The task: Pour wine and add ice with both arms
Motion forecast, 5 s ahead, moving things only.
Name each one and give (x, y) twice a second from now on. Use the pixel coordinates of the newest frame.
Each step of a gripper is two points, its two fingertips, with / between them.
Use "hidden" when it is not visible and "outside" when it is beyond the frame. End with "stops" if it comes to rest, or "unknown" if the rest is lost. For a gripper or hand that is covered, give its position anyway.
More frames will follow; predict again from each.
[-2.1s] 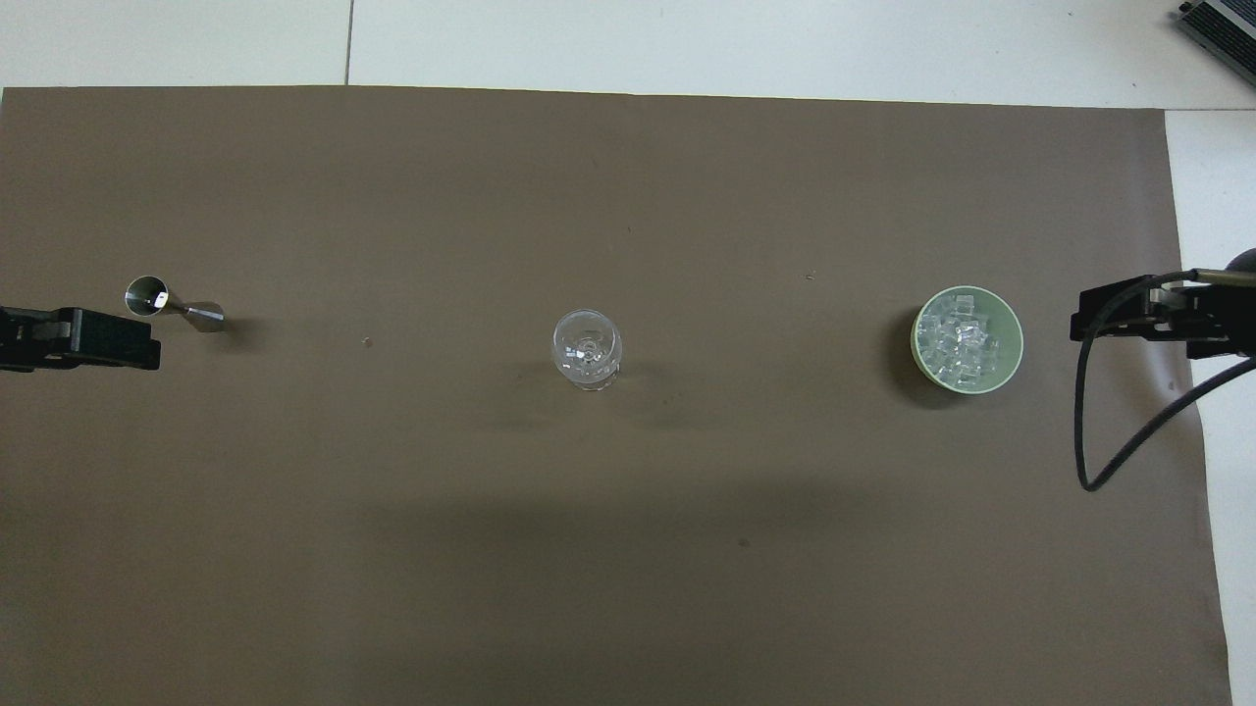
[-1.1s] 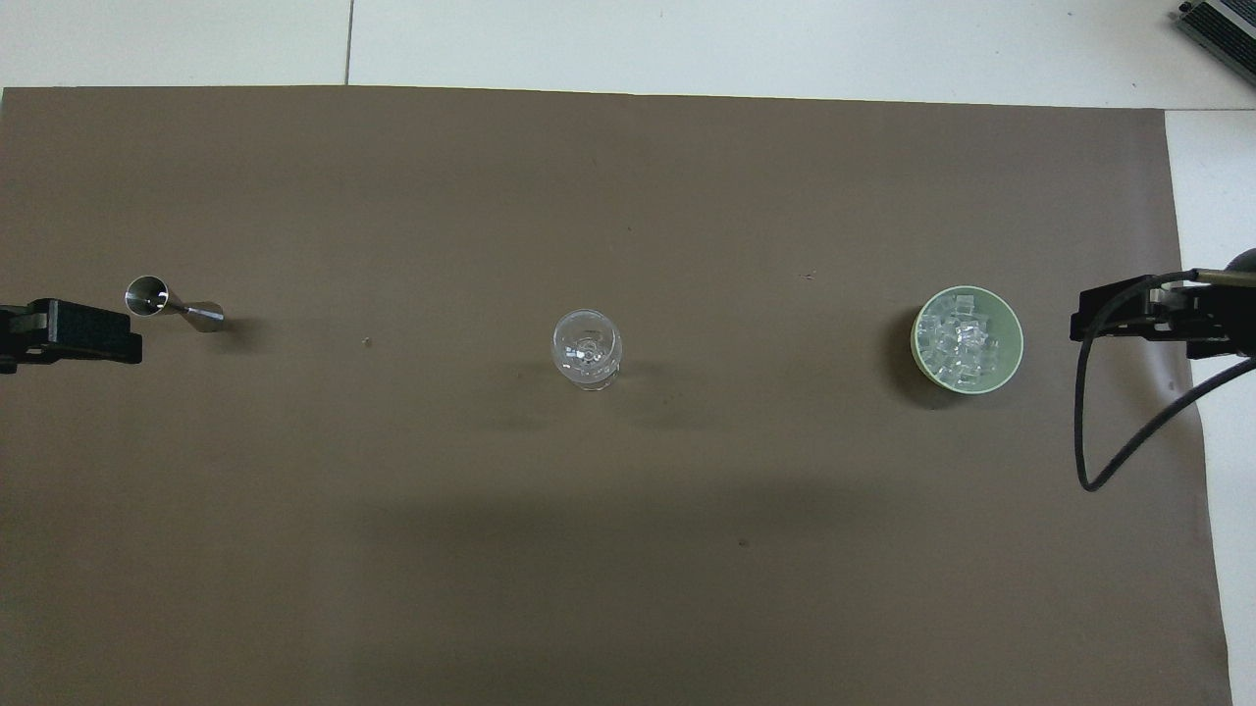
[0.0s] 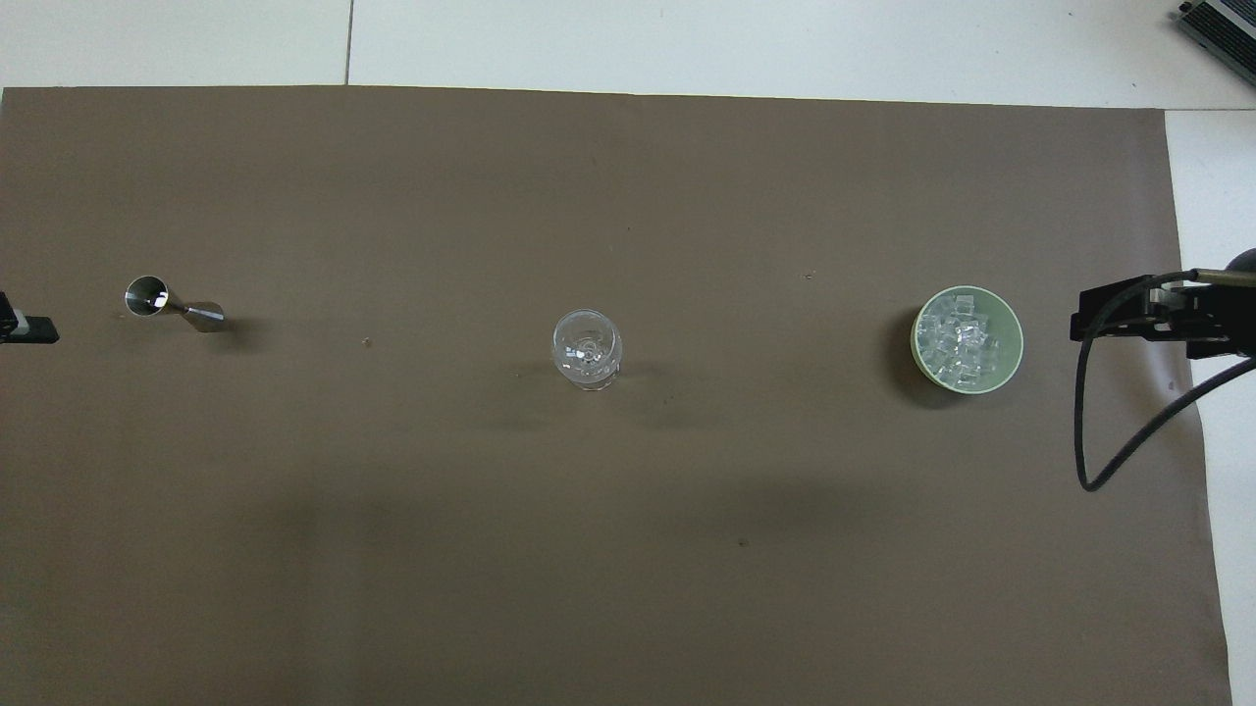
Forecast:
robot's left gripper: (44, 330)/outside (6, 319)/outside outside outside outside/(21, 378) outside/(38, 378) (28, 318)/(80, 371) (74, 319)/(122, 366) (108, 307)/(157, 353) (140, 303)/(190, 345) (155, 301)/(205, 343)

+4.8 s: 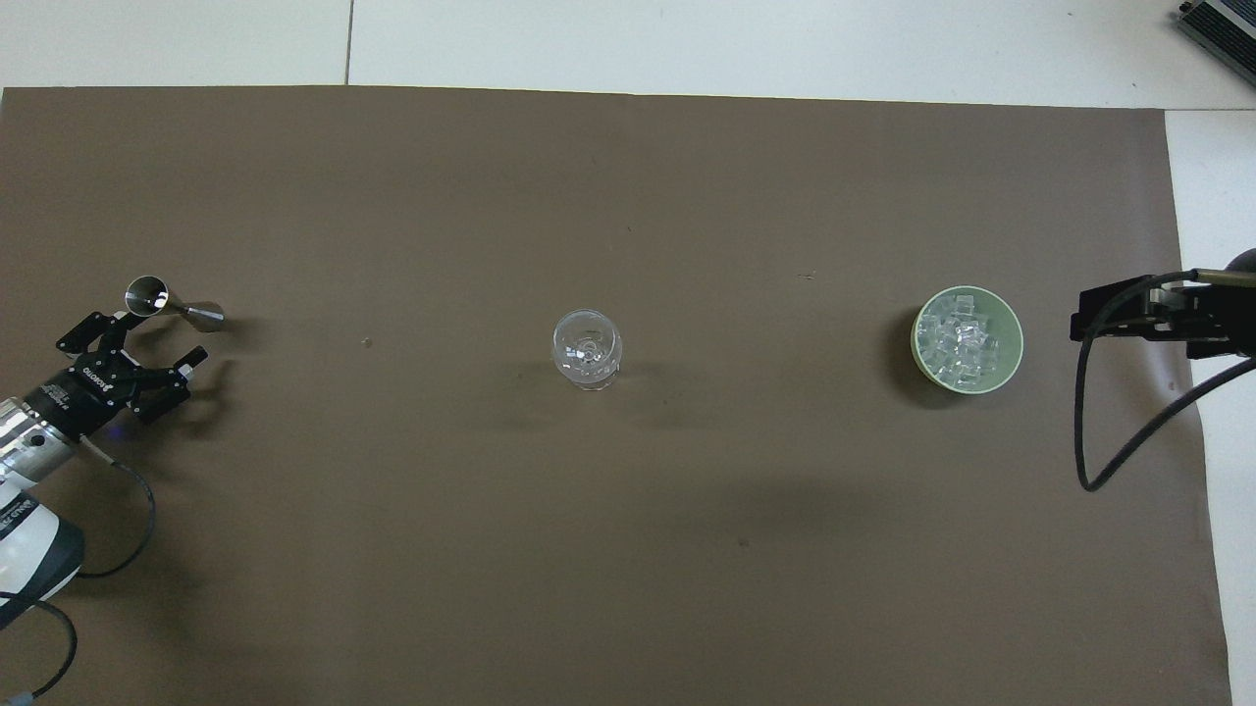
robot's left gripper: (150, 305)/(200, 346) (158, 297)/(208, 339) (153, 291)/(205, 330) (159, 284)/(209, 319) (167, 277)/(208, 306) (167, 276)/(203, 301) (170, 277)/(201, 299) (176, 280)/(198, 295) (184, 285)/(191, 289) stops

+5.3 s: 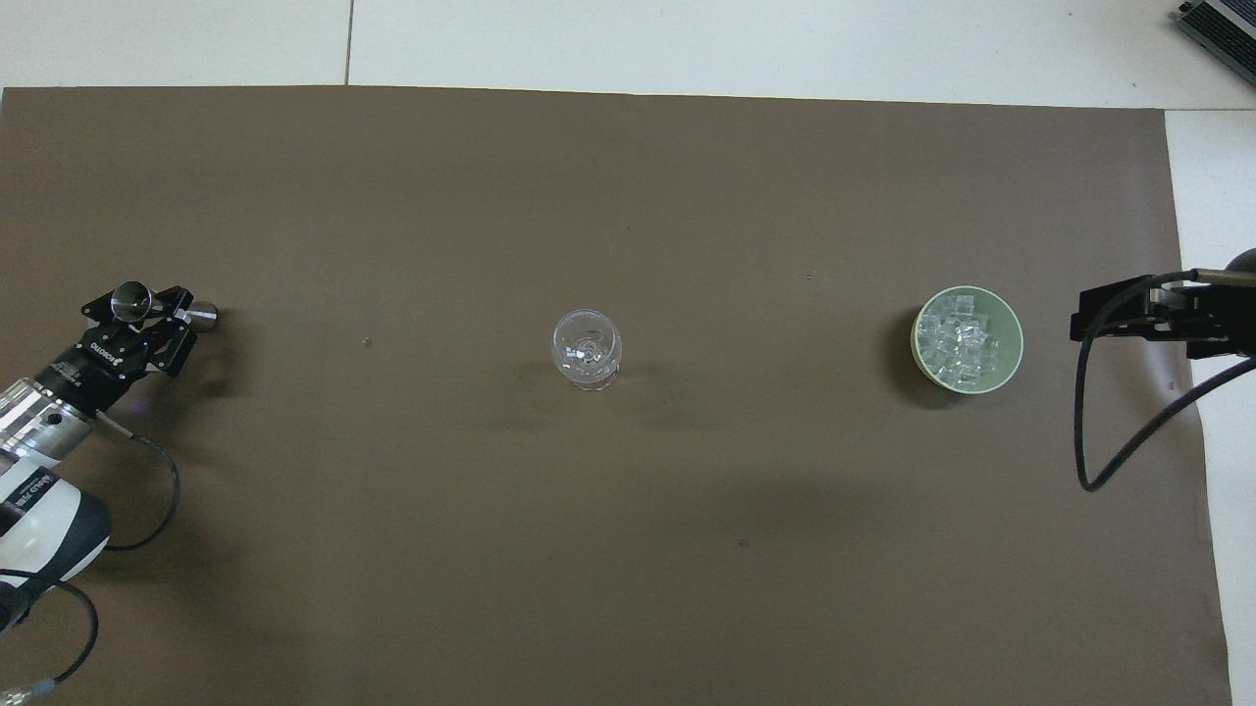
steel jigger: (163, 308) (161, 310) (161, 310) (160, 309) (153, 306) (151, 303) (152, 296) (154, 287) (171, 270) (208, 245) (267, 237)
robot's left gripper: (183, 284)/(189, 288) (178, 280)/(192, 289) (177, 280)/(192, 290) (177, 280)/(191, 289) (178, 279)/(186, 284) (178, 277)/(184, 281) (180, 271)/(185, 275) (180, 265)/(186, 269) (198, 246)/(204, 250) (236, 220)/(242, 225) (298, 216)/(304, 220)

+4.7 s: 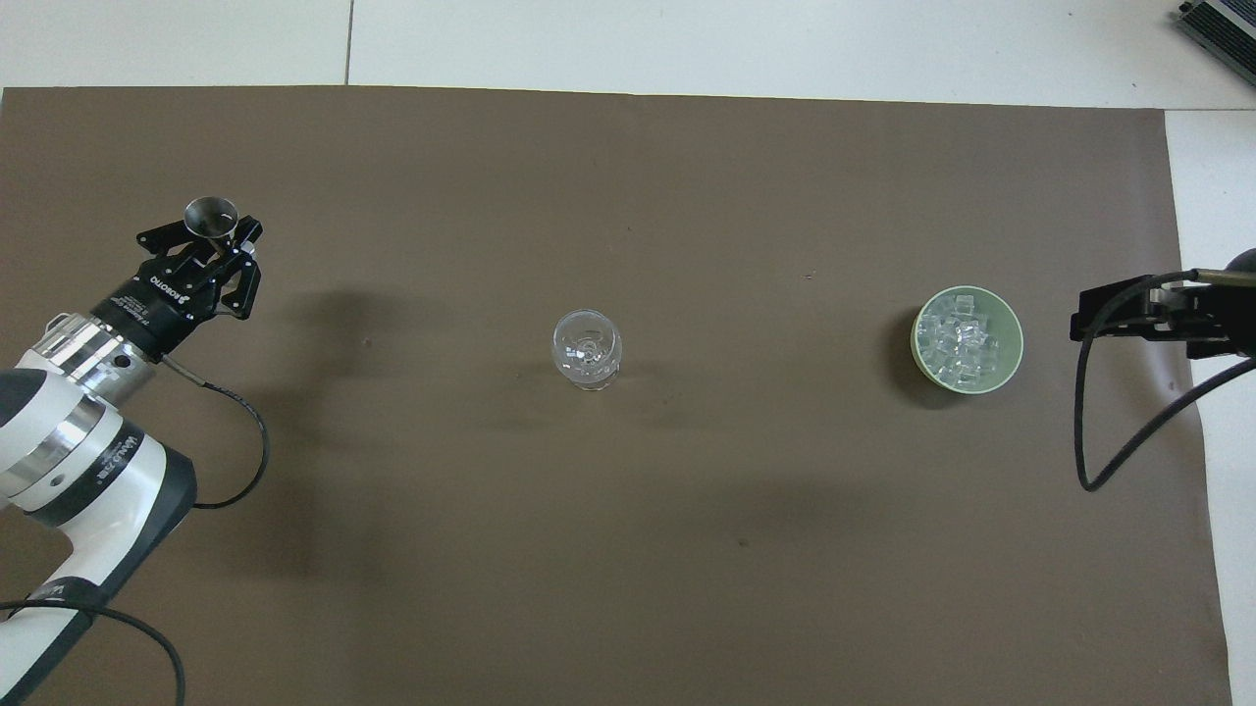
steel jigger: (224, 237) (290, 237) (347, 237) (389, 240) (424, 251) (457, 266) (463, 272) (478, 298) (494, 318) (504, 327) (511, 330)
robot's left gripper: (255, 215)/(261, 220) (318, 217)/(325, 222) (367, 219)/(374, 224) (408, 221)/(414, 226) (445, 236)/(451, 241) (469, 249)/(475, 255) (476, 253)/(483, 258) (490, 279)/(496, 284) (505, 298)/(510, 303) (512, 309)/(518, 314) (517, 307)/(523, 313)

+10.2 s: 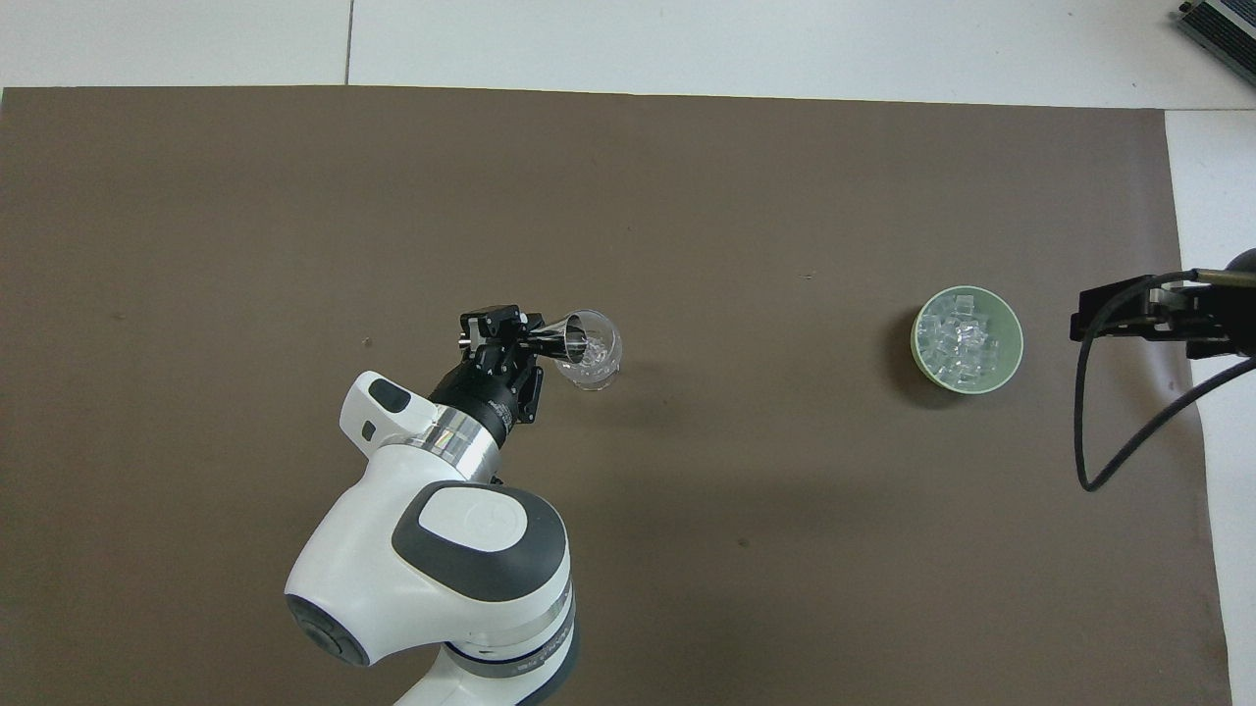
steel jigger: (530, 339) (528, 339) (526, 336) (525, 334) (522, 332) (520, 330) (516, 324) stops
robot's left gripper: (533, 309)/(536, 316) (532, 309)/(534, 316) (532, 306)/(534, 312) (531, 305)/(533, 311) (530, 300)/(532, 306) (529, 298)/(530, 304) (525, 291)/(526, 298) (523, 288)/(523, 294) stops

